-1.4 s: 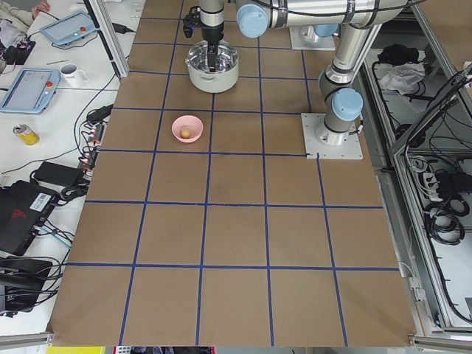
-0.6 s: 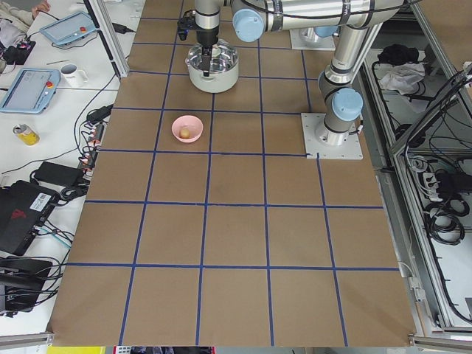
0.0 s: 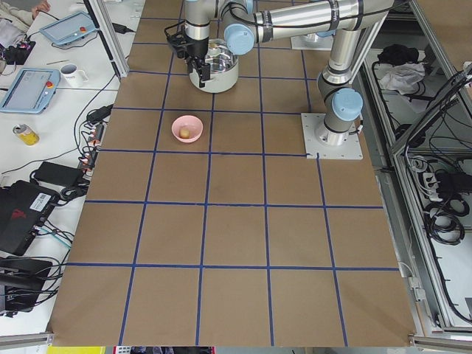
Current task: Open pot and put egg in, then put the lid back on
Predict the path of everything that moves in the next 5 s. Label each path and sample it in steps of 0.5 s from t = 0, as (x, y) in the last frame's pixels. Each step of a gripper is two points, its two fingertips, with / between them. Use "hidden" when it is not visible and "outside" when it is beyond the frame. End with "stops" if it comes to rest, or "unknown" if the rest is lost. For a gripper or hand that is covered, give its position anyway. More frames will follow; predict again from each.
glass pot lid: (212, 56) (212, 56) (212, 56) (212, 55) (212, 52) (212, 49) (214, 28) (221, 11) (226, 0) stops
robot's left gripper: (202, 87)/(191, 74) (204, 95)/(184, 87) (206, 103)/(184, 101) (201, 111)/(180, 111) (196, 122)/(176, 123) (195, 125)/(178, 126) (194, 129)/(177, 130) (195, 132)/(179, 133) stops
robot's right gripper: outside (209, 23)/(212, 13) (209, 48)/(213, 36) (209, 55)/(212, 43) (210, 55)/(213, 46) (210, 53)/(213, 47) (212, 30)/(214, 24) outside outside stops

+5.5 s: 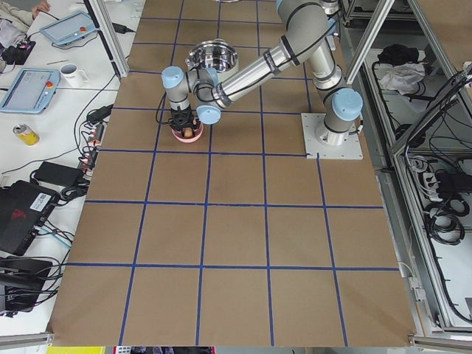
brown egg: (188, 132) (185, 129) (183, 126) (188, 106) (197, 82) (205, 57) (210, 55) (213, 62) (214, 65) stops
robot's left gripper: (195, 135)/(183, 136) (193, 135)/(184, 136) (190, 130)/(180, 131) (187, 112)/(177, 112) (195, 73)/(184, 71) (209, 55)/(199, 52) (215, 59)/(207, 56) (218, 65)/(210, 63) (219, 70)/(211, 68) (219, 70)/(211, 69) (219, 66)/(208, 63)

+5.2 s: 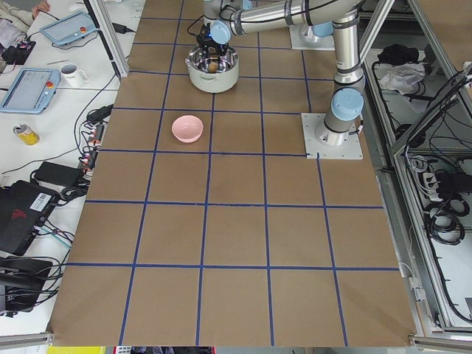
glass pot lid: hidden hidden hidden (213, 44) (213, 52) (213, 55) stops
robot's left gripper: (219, 62)/(207, 59) (211, 58)/(200, 52) (202, 64)/(192, 53) (200, 66)/(199, 53) (209, 60)/(210, 47) (213, 61)/(216, 47) (212, 68)/(215, 54) stops
robot's right gripper: outside outside (213, 19)/(216, 13) (210, 45)/(212, 39) (211, 51)/(213, 45) (211, 52)/(213, 46) (211, 53)/(213, 47) (211, 54)/(213, 48) (211, 54)/(213, 48) (211, 54)/(213, 46) (211, 53)/(213, 42)

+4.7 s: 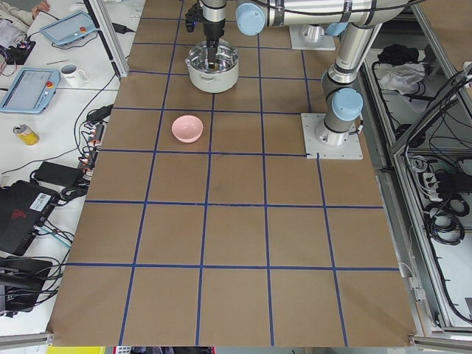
robot's left gripper: (212, 69)/(214, 54) (211, 69)/(214, 54) (211, 69)/(213, 55) (211, 70)/(213, 56) (213, 69)/(215, 55) (215, 71)/(217, 57) (216, 72)/(218, 58) (217, 72)/(219, 58) stops
robot's right gripper: (211, 55)/(213, 44) (210, 51)/(213, 40) (213, 27)/(217, 16) (222, 0)/outside outside stops

